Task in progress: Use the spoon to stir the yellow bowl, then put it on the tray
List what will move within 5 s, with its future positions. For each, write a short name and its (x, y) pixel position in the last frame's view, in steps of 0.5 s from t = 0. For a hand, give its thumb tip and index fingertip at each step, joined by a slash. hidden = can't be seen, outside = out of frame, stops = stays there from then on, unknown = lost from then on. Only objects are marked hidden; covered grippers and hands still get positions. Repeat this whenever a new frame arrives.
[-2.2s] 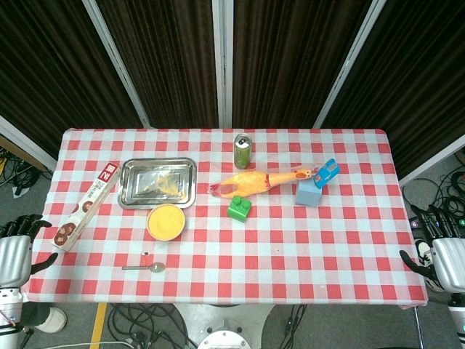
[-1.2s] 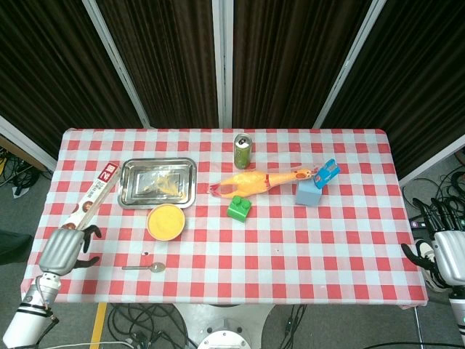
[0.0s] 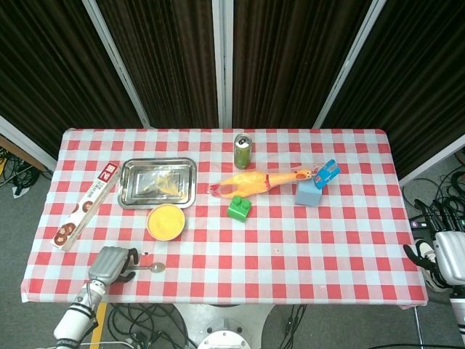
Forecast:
metal spoon: (145, 268) (145, 268) (142, 257) (151, 222) (151, 219) (151, 219) (152, 219) (152, 219) (151, 218) (149, 211) (154, 211)
left robot hand: (134, 273)/(136, 263) (134, 270)/(136, 265) (131, 258)/(132, 252) (139, 222)/(142, 217) (140, 219)/(142, 212) (142, 218)/(145, 208) (144, 221)/(147, 213) (144, 220)/(146, 213) (143, 217)/(145, 212) (143, 209)/(147, 202) (152, 209)/(158, 202)
right robot hand: (405, 246)/(416, 201) (405, 246)/(416, 201) (408, 245)/(420, 199) (411, 245)/(424, 199) (413, 245)/(426, 198) (422, 243)/(431, 196) (422, 243)/(432, 196) (422, 243)/(433, 196) (422, 243)/(433, 197) stops

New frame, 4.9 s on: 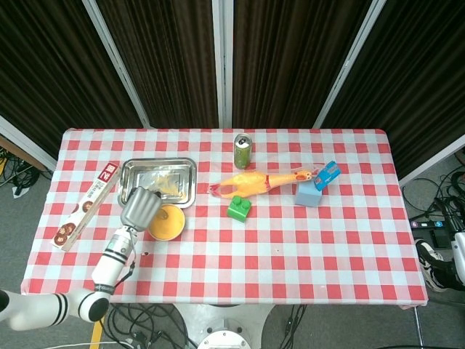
metal spoon: (153, 209) (156, 217) (160, 220) (155, 214) (153, 211) hidden (158, 222) (153, 213) (149, 212) hidden hidden
left robot hand: (151, 208)/(158, 201) (154, 215)/(161, 208) (157, 216)/(165, 210) (149, 210)/(153, 203) (151, 209)/(157, 201) (155, 215)/(162, 207) (155, 217)/(163, 209) (145, 210)/(148, 201) (144, 209)/(147, 201) (153, 212)/(160, 203) (158, 218)/(165, 209)

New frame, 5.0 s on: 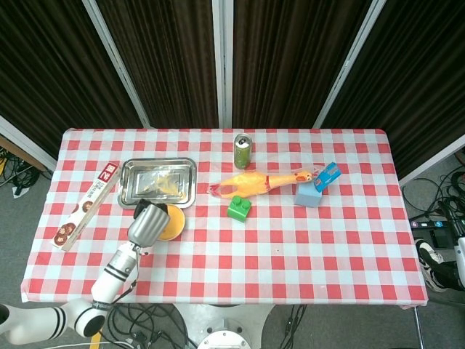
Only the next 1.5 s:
metal spoon: hidden (151, 208) (147, 184) (154, 183)
left robot hand: (158, 218)/(165, 209) (147, 206)/(153, 194) (137, 185)/(139, 177) (135, 182)/(137, 164)

